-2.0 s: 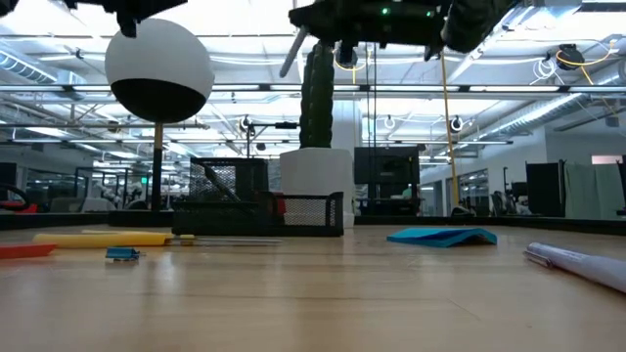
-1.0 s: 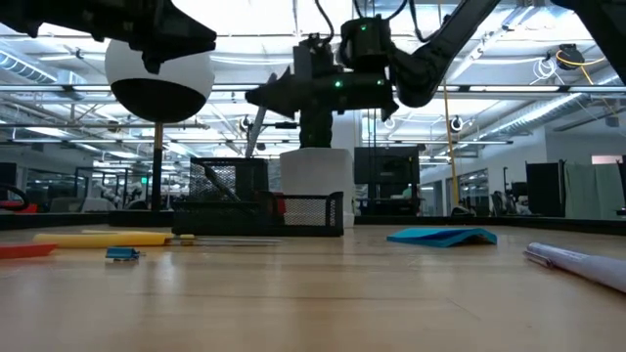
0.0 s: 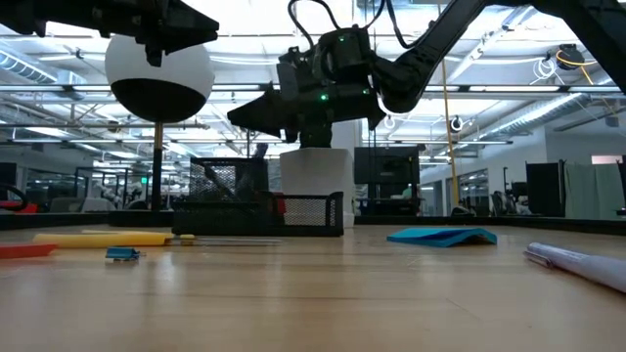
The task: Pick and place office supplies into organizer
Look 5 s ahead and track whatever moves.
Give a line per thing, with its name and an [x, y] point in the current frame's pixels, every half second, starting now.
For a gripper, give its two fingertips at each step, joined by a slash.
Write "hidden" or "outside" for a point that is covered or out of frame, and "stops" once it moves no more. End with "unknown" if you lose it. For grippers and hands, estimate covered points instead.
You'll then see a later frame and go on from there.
white pen: [585, 266] [585, 266] [585, 266] [585, 266] [585, 266] [585, 266] [585, 266] [585, 266] [585, 266] [603, 269] [512, 229]
robot's left gripper: [218, 34]/[220, 25] [218, 33]/[220, 24] [218, 36]/[219, 28] [219, 32]/[219, 22] [218, 40]/[218, 29] [218, 43]/[217, 32] [217, 47]/[217, 35] stops
robot's right gripper: [237, 115]/[239, 120] [239, 102]/[242, 107] [253, 68]/[252, 72] [278, 81]/[274, 84] [361, 78]/[347, 81] [444, 93]/[418, 95] [543, 171]/[505, 170] outside/[579, 219] outside/[602, 252] outside/[624, 278] [590, 258]/[577, 257]

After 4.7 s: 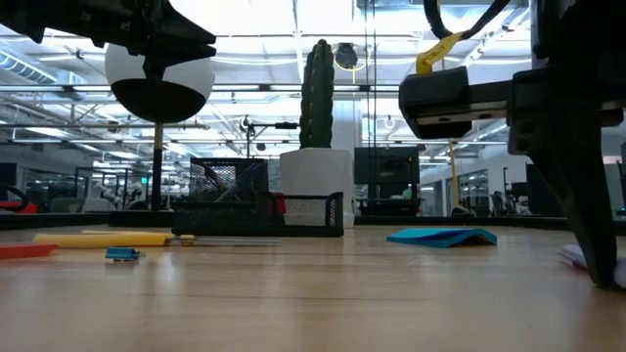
white pen: [614, 271] [443, 201] [300, 110] [273, 29] [285, 3] [281, 3] stops
robot's left gripper: [216, 51]/[216, 39] [216, 53]/[216, 41] [214, 55]/[213, 43] [212, 47]/[209, 35] [209, 25]/[202, 17] [228, 37]/[224, 44] outside outside outside outside outside
robot's right gripper: outside [489, 210]/[480, 209] [273, 89]/[272, 88] outside outside outside outside outside stops

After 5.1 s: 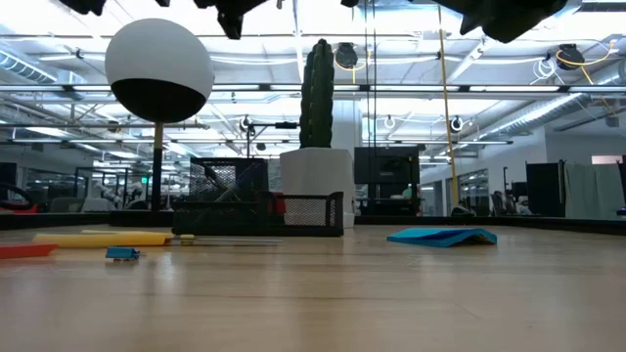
white pen: [279, 2] hidden hidden hidden [293, 4] [306, 7] [313, 9] [312, 8] [311, 8] stops
robot's left gripper: outside outside outside outside [294, 17]/[294, 12] [326, 39]/[325, 33] [326, 35]/[325, 30] [326, 27]/[325, 21] [326, 27]/[326, 21] [327, 25]/[326, 17] [323, 21]/outside
robot's right gripper: outside outside outside outside [344, 3]/outside [349, 41]/[343, 23] [335, 14]/outside [318, 20]/outside [304, 27]/[299, 5] [306, 19]/[304, 12] [310, 17]/[309, 10]

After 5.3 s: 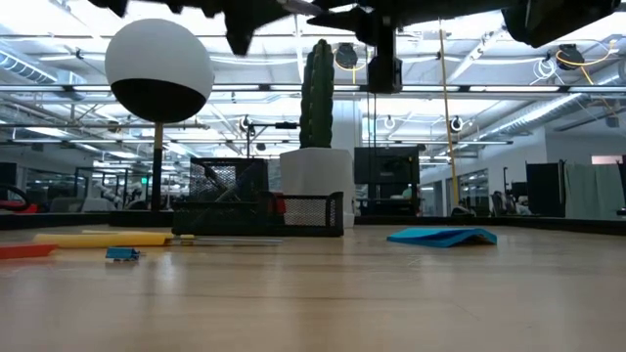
white pen: [303, 7] [307, 14] [299, 22] [287, 42] [268, 75] [247, 104] [246, 116] [245, 139] [243, 168] [241, 176] [239, 183]
robot's left gripper: [301, 1]/outside outside outside outside outside outside outside outside outside outside outside
robot's right gripper: [314, 19]/[314, 13] outside [287, 6]/[288, 8] [282, 32]/[282, 35] [259, 70]/[260, 72] [246, 100]/[246, 102] [245, 116]/[246, 118] [244, 118]/[246, 120] [244, 121]/[248, 126] [245, 104]/[248, 110] [257, 61]/[260, 66]

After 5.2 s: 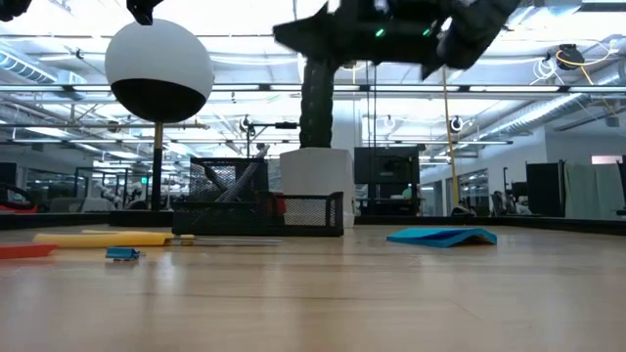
robot's right gripper: [277, 30]/[279, 37] outside outside outside outside outside outside outside outside outside outside

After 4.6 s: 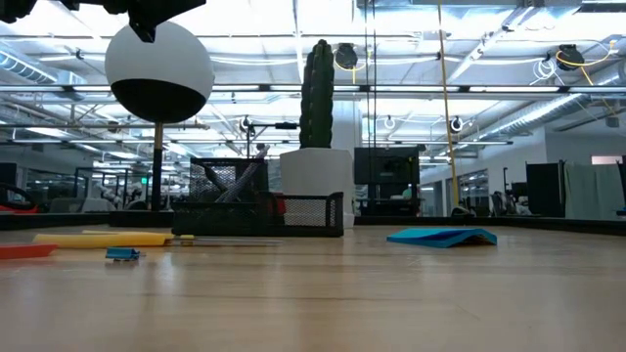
yellow pen: hidden hidden hidden hidden [387, 29] [343, 16] [286, 6] hidden [260, 2] stops
robot's left gripper: outside outside outside outside outside outside [203, 15]/[193, 1] [201, 0]/outside outside outside outside
robot's right gripper: outside outside outside outside [476, 15]/[471, 15] outside outside outside outside stops

